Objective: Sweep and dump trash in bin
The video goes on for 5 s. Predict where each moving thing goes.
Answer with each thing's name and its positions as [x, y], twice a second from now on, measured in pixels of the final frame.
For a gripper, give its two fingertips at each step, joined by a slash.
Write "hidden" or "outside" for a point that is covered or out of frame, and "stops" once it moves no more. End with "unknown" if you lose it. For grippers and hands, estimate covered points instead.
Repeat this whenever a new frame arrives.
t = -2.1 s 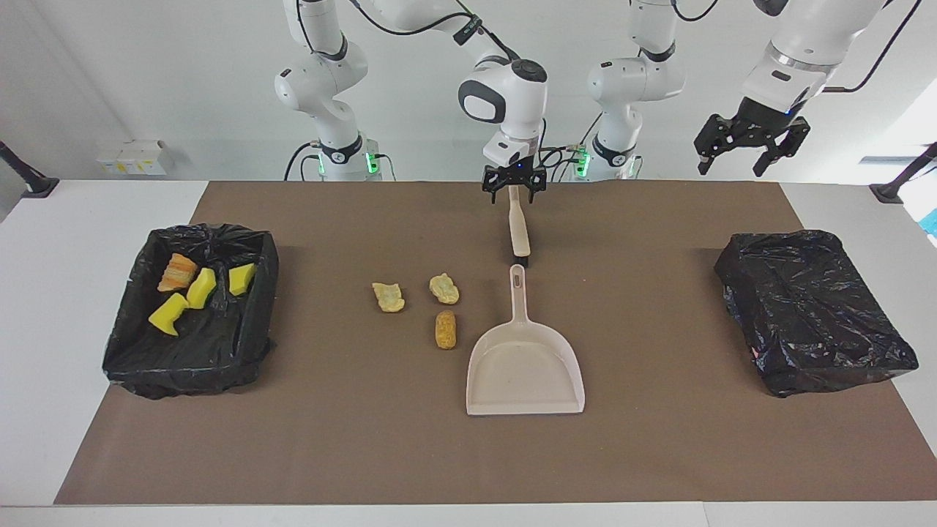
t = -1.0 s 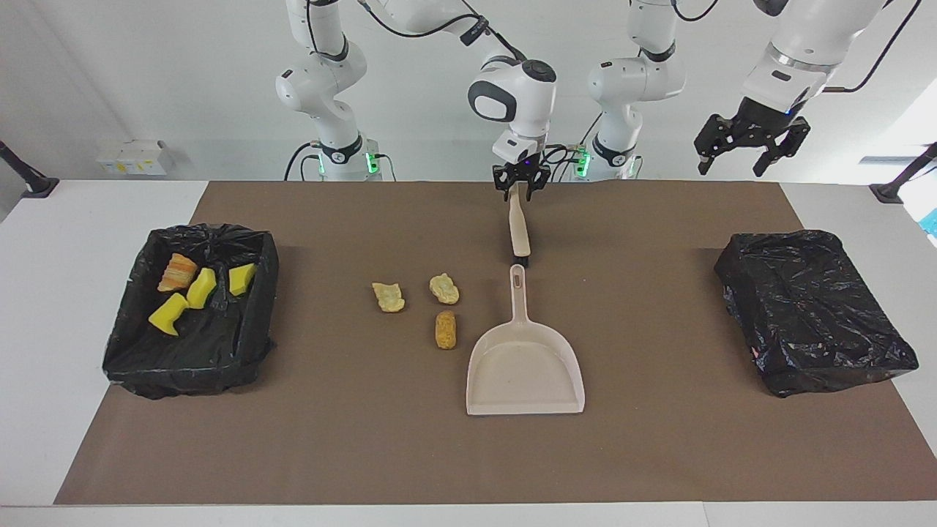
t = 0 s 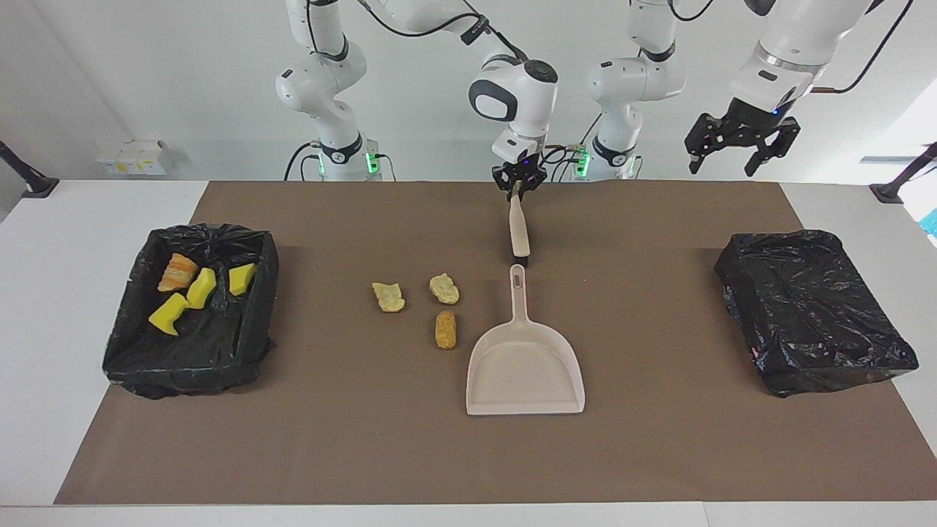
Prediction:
beige hand brush: [518, 228] [489, 225] [441, 229] [384, 246] [363, 260] [341, 274] [344, 274] [348, 271] [368, 269] [393, 272] [407, 279]
pale pink dustpan: [524, 363] [524, 363] [524, 363] [524, 363] [524, 363] [524, 363] [511, 366] [560, 337] [592, 307] [568, 300] [553, 301]
yellow-orange pastry piece: [388, 297] [388, 297] [388, 297] [388, 297] [388, 297] [388, 297] [388, 297] [388, 297] [394, 296] [414, 301] [427, 307]
robot's left gripper: [696, 170]/[748, 172] [668, 197]/[720, 202] [595, 261]/[645, 270] [514, 292]/[557, 301] [498, 288]/[538, 293] [501, 291]/[531, 294] [519, 294]/[533, 297] [596, 267]/[610, 274] [682, 258]/[691, 271] [641, 267]/[647, 280] [607, 270]/[613, 281]
robot's right gripper: [510, 200]/[519, 200] [496, 194]/[506, 195] [440, 189]/[451, 191] [388, 204]/[399, 206] [349, 225]/[360, 226] [342, 236]/[352, 236] [344, 236]/[354, 236] [348, 234]/[358, 234] [366, 233]/[376, 232] [390, 238]/[400, 238] [410, 247]/[420, 247]

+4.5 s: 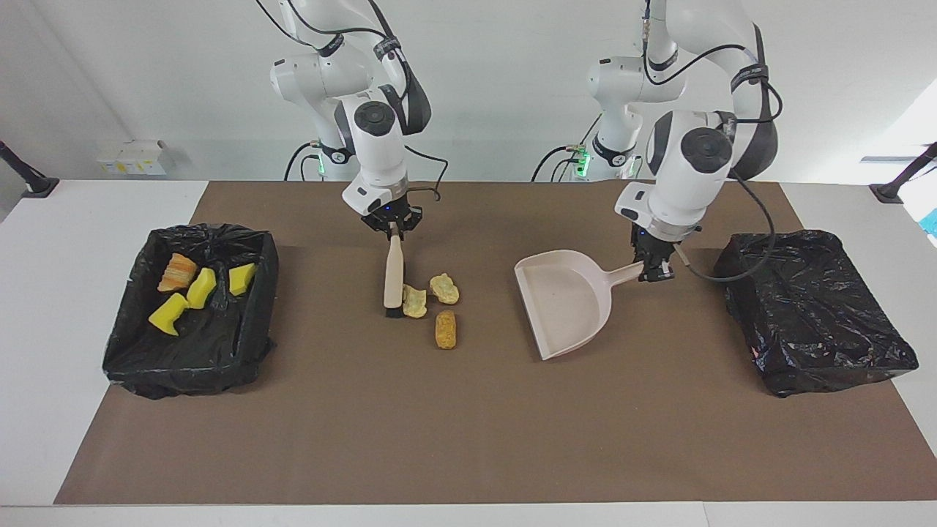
beige hand brush: [394, 272] [407, 279] [425, 285] [470, 280] [502, 280] [454, 306] [433, 327] [483, 309] [491, 294] [490, 261] [508, 238]
pale pink dustpan: [567, 300] [552, 301] [540, 302] [540, 302] [541, 303] [546, 314] [536, 318] [538, 319] [553, 326] [591, 330] [673, 315]
yellow-orange pastry piece: [414, 302] [427, 307] [445, 311] [494, 309] [533, 311] [531, 325] [524, 327] [546, 321] [570, 325] [612, 327] [692, 308]
pale yellow pastry piece: [444, 288] [444, 288] [449, 288] [492, 285] [528, 286] [526, 296] [516, 300] [520, 302] [537, 310] [576, 315] [651, 303]
golden brown nugget: [445, 329] [451, 333] [457, 337] [466, 338] [466, 338] [466, 338] [472, 336] [520, 325] [543, 334] [589, 338] [672, 326]
robot's left gripper: [639, 267]/[645, 280] [607, 270]/[613, 281] [606, 270]/[612, 282] [606, 270]/[612, 282] [607, 270]/[613, 281] [607, 273]/[615, 284] [595, 277]/[603, 288] [595, 277]/[603, 288] [604, 280]/[613, 291] [643, 280]/[654, 290] [717, 247]/[731, 256]
robot's right gripper: [391, 239]/[401, 239] [410, 247]/[420, 247] [421, 249]/[431, 249] [462, 248]/[472, 247] [495, 241]/[505, 239] [441, 268]/[452, 267] [418, 288]/[428, 287] [467, 273]/[477, 271] [481, 263]/[491, 260] [472, 220]/[483, 218] [498, 205]/[508, 204]

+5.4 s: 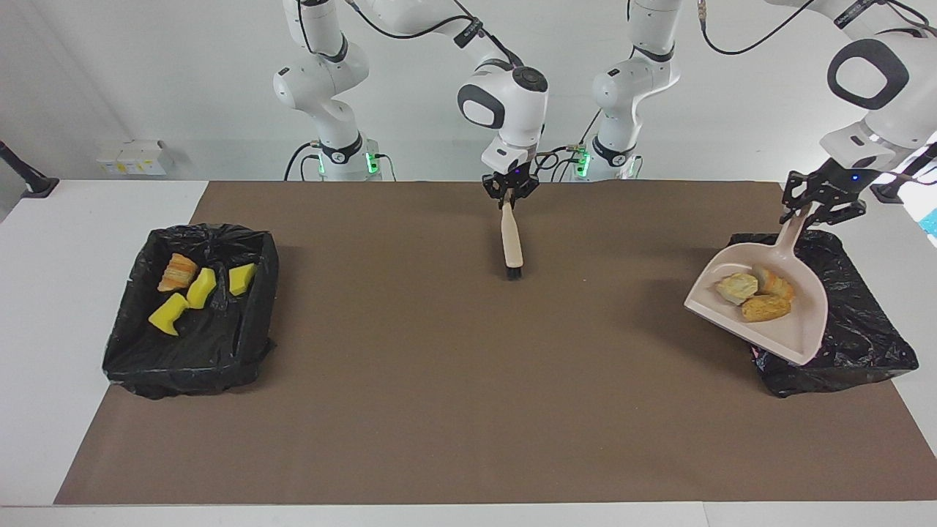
pale pink dustpan: [764, 294] [845, 258] [852, 245] [876, 258] [895, 265] [866, 278] [761, 304] [619, 333] [509, 370] [504, 363] [501, 356]
yellow-orange pastry piece: [777, 285] [853, 246] [855, 247] [816, 289] [794, 309] [794, 309] hidden [794, 309] stops
pale yellow pastry piece: [736, 287] [815, 256] [814, 246] [786, 266] [761, 278] [761, 278] hidden [761, 278] stops
golden brown nugget: [764, 307] [846, 272] [839, 268] [793, 318] [789, 326] [789, 326] hidden [789, 326] stops
robot's left gripper: [788, 220]/[804, 227] [860, 180]/[877, 184] [895, 170]/[913, 176] outside outside [929, 183]/outside [774, 215]/[795, 220] [614, 252]/[631, 256] [516, 293]/[531, 296] [502, 292]/[516, 293] [491, 287]/[517, 288]
robot's right gripper: [501, 208]/[511, 208] [500, 209]/[510, 209] [499, 208]/[517, 208] [475, 207]/[513, 206] [418, 206]/[460, 201] [365, 218]/[411, 211] [291, 224]/[341, 219] [240, 224]/[291, 223] [216, 207]/[268, 208] stops

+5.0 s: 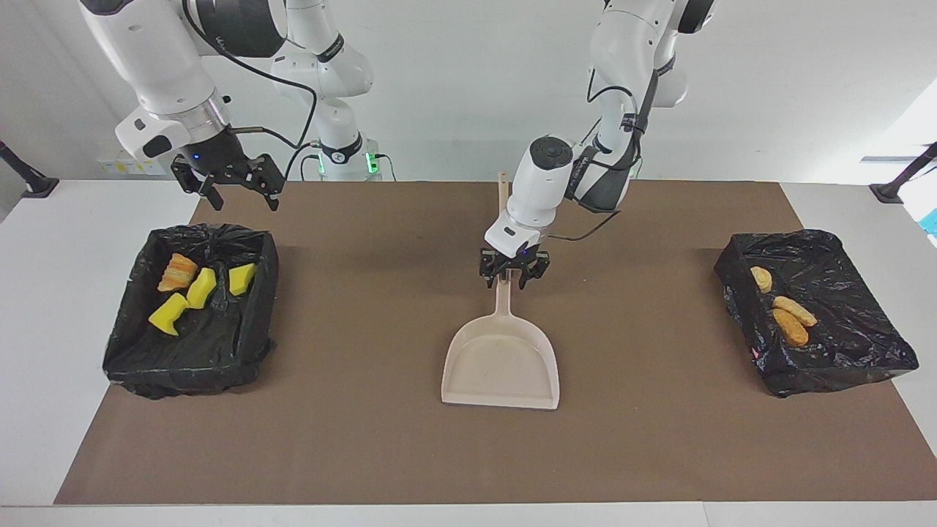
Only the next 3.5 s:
robot's left gripper: [491, 287]/[518, 288] [524, 291]/[564, 290] [617, 255]/[661, 256] [663, 198]/[711, 198] [685, 187]/[736, 187] [700, 191]/[749, 189] [713, 190]/[764, 187] [709, 190]/[758, 187]

